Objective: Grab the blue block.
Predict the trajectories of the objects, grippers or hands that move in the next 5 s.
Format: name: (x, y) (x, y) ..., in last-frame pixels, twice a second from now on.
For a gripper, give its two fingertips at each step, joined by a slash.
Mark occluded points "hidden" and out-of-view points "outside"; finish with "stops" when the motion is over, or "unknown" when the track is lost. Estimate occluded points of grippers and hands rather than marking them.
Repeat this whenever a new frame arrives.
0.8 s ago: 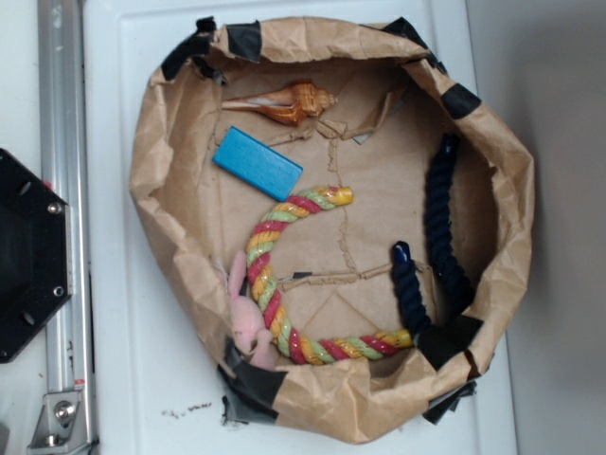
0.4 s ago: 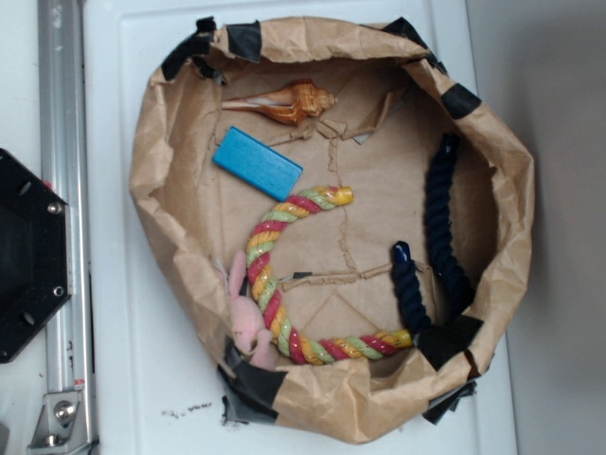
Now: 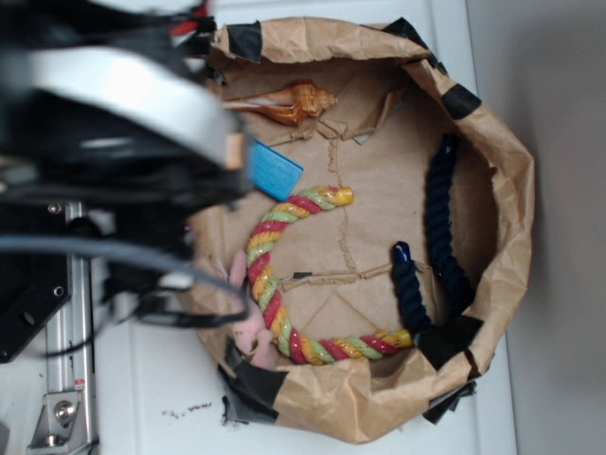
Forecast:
blue block: (258, 163) (258, 163) (258, 163) (258, 163) (261, 142) (263, 130) (244, 134) (224, 137) (219, 135) (225, 134) (228, 151)
robot's right gripper: (178, 125)/(171, 248) (300, 131)/(273, 223) (291, 150)/(244, 221) (293, 153)/(245, 217) (311, 122)/(270, 185) (310, 115)/(270, 176) (300, 123)/(282, 153) (265, 157)/(254, 176) (264, 147)/(245, 188) (268, 89)/(244, 160) (248, 79)/(231, 149)

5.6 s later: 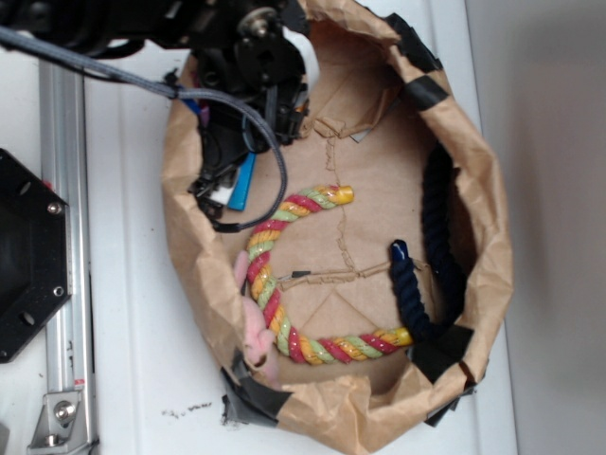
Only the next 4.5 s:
blue block: (232, 172) (234, 184) (234, 189) (231, 193) (239, 199) (239, 200) (241, 203) (246, 210) (252, 195) (257, 176)
robot's right gripper: (215, 85)/(197, 159) (184, 101)/(196, 179) (186, 110)/(219, 185) (194, 118)/(236, 186) (193, 128)/(254, 174) (203, 134)/(265, 179) (210, 153)/(274, 193) (220, 171)/(276, 195) (231, 149)/(278, 178) (263, 113)/(302, 155)

